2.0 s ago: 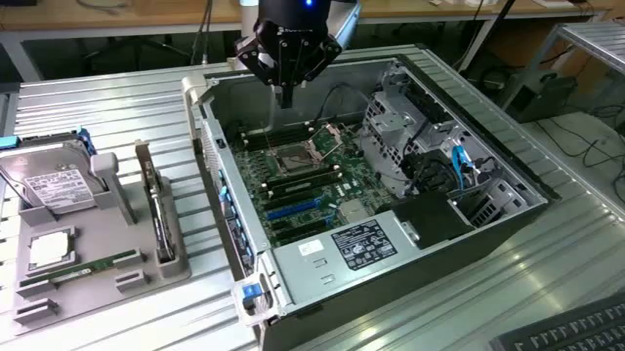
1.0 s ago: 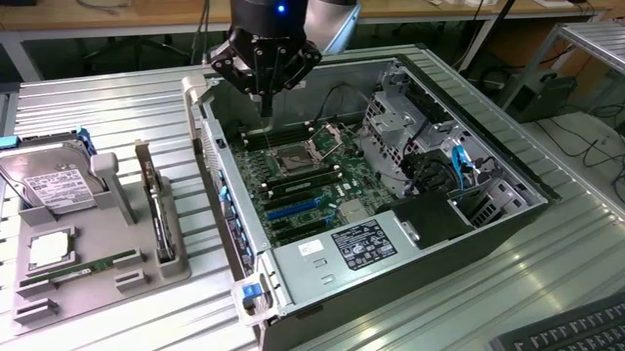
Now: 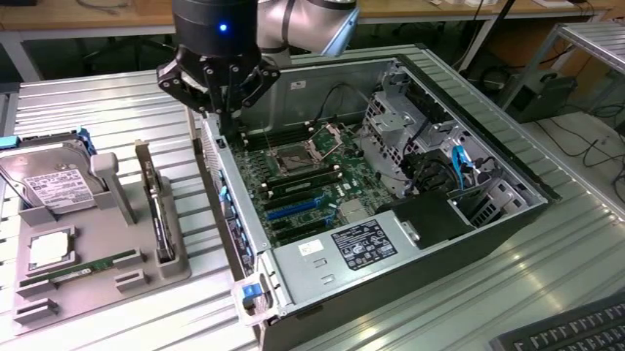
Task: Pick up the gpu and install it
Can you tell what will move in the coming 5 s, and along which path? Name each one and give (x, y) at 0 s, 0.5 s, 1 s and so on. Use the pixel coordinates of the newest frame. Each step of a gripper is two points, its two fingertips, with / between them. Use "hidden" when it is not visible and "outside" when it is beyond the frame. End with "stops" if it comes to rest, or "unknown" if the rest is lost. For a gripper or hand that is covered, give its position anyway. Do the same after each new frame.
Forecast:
gripper: (232, 129)/(232, 129) (211, 138)/(211, 138) (190, 147)/(189, 147) (163, 160)/(162, 160) (151, 164)/(151, 164) (151, 164)/(151, 164) (151, 164)/(151, 164) (157, 164)/(145, 166) (156, 167)/(132, 172) (156, 173)/(132, 178) (159, 181)/(136, 186)

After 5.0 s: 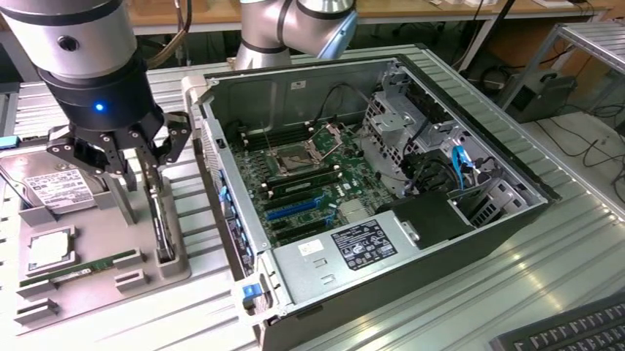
gripper: (159, 181)/(136, 186) (160, 187)/(138, 191) (162, 192)/(140, 197) (164, 197)/(142, 201) (165, 202)/(144, 206) (167, 205)/(146, 210) (168, 209)/(147, 213) (168, 209)/(147, 214) (168, 211)/(148, 216) stops

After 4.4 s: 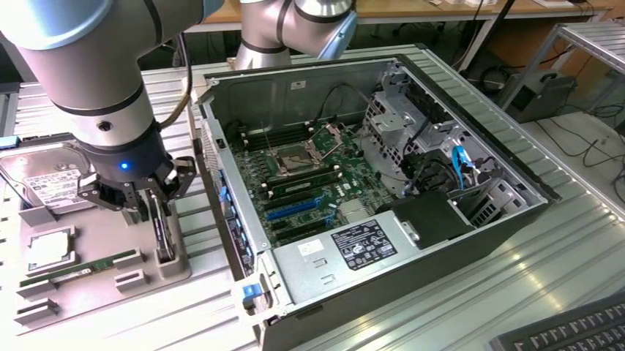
graphics card with black fan: (157, 208) (157, 208) (157, 208) (157, 208) (157, 208) (156, 205) (155, 201) (151, 193) (148, 185) (145, 177) (145, 165)
gripper: (168, 213)/(148, 217) (168, 214)/(149, 219) (165, 216)/(153, 219) (165, 215)/(153, 219) (165, 215)/(153, 219) (164, 214)/(152, 217) (162, 207)/(150, 211) (159, 197)/(146, 201) (155, 187)/(141, 191) (151, 174)/(137, 177) (150, 161)/(135, 164)

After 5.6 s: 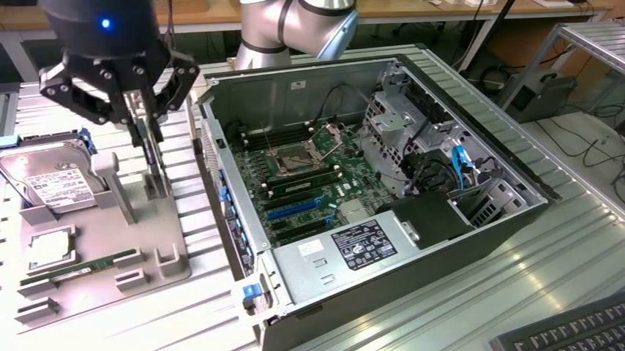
graphics card with black fan: (149, 143) (160, 127) (183, 108) (202, 97) (221, 99) (240, 101) (260, 104) (279, 106) (299, 109) (312, 112) (324, 116)
gripper: (155, 143)/(139, 146) (169, 123)/(153, 126) (186, 105)/(170, 107) (205, 91)/(189, 94) (225, 89)/(210, 90) (243, 89)/(228, 90) (263, 92)/(249, 93) (284, 97)/(272, 98) (302, 101)/(290, 102) (320, 105)/(310, 107) (335, 109)/(325, 110)

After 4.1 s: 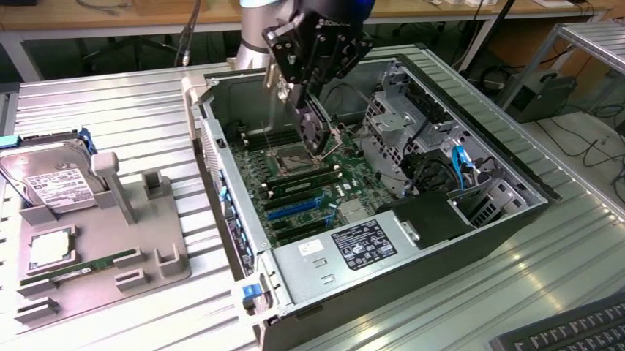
graphics card with black fan: (303, 109) (314, 113) (326, 117) (338, 121) (345, 123) stops
gripper: (305, 101)/(293, 103) (323, 106)/(313, 107) (339, 110)/(328, 111) (350, 116)/(340, 118) (356, 122)/(346, 124) stops

